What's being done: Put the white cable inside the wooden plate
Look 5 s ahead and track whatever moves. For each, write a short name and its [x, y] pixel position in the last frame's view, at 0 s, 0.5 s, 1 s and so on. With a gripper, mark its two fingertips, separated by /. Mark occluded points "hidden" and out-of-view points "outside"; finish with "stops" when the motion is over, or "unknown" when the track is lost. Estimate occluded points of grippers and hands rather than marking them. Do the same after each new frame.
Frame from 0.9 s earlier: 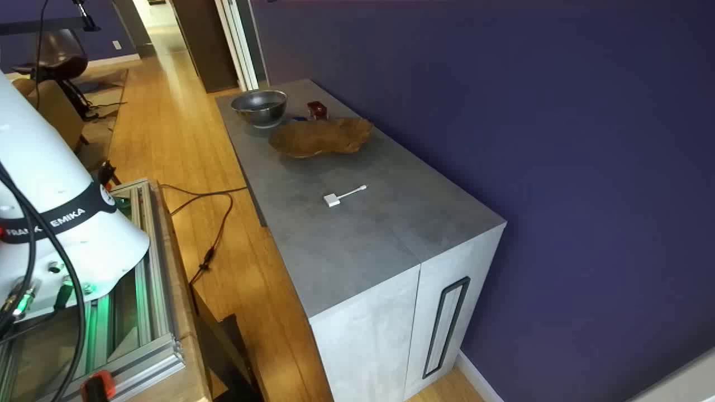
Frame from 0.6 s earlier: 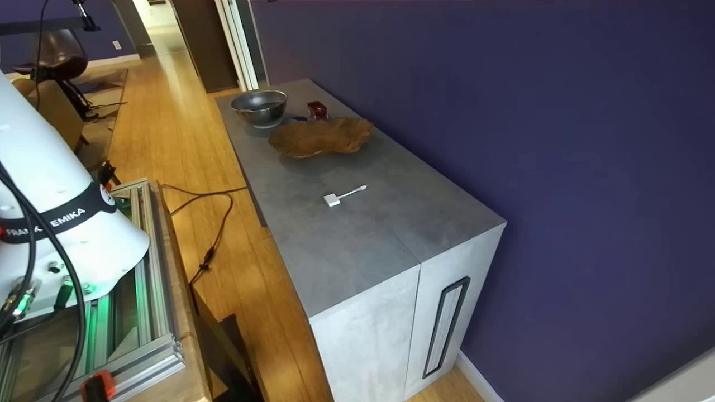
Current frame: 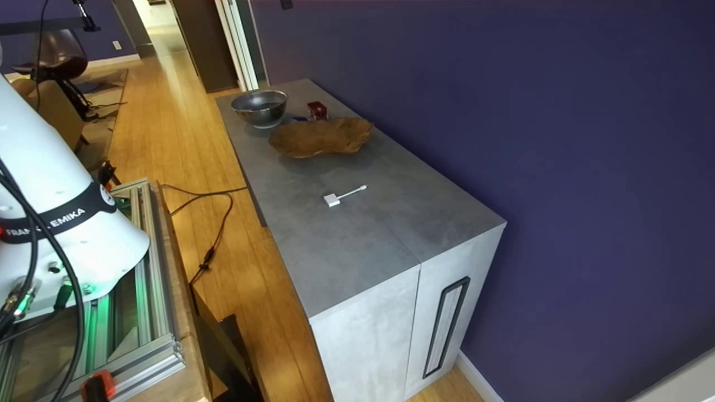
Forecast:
gripper: [289, 8]/outside [326, 94]/[321, 83] [336, 127]/[332, 117] [342, 145]/[333, 136] [329, 185]/[320, 170] [330, 190]/[320, 172] [332, 190]/[323, 174] [342, 194]/[333, 180] [348, 196]/[340, 183] [353, 198]/[345, 188] [350, 195]/[349, 194]

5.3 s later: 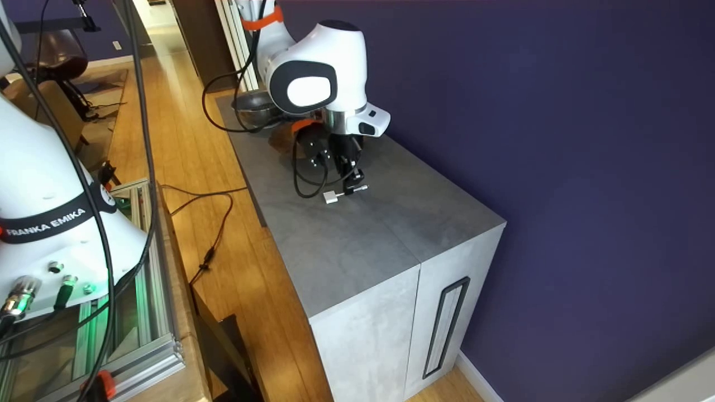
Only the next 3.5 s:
white adapter cable: [343, 194] [313, 156] [284, 118] [272, 113] [284, 115] [298, 122] [304, 129] [307, 133]
gripper: [349, 194]/[349, 193] [339, 152]/[339, 151] [290, 118]/[289, 118] [278, 111]/[277, 111] [284, 111]/[283, 110] [305, 123]/[304, 122] [304, 127]/[303, 127] [318, 136]/[315, 135]

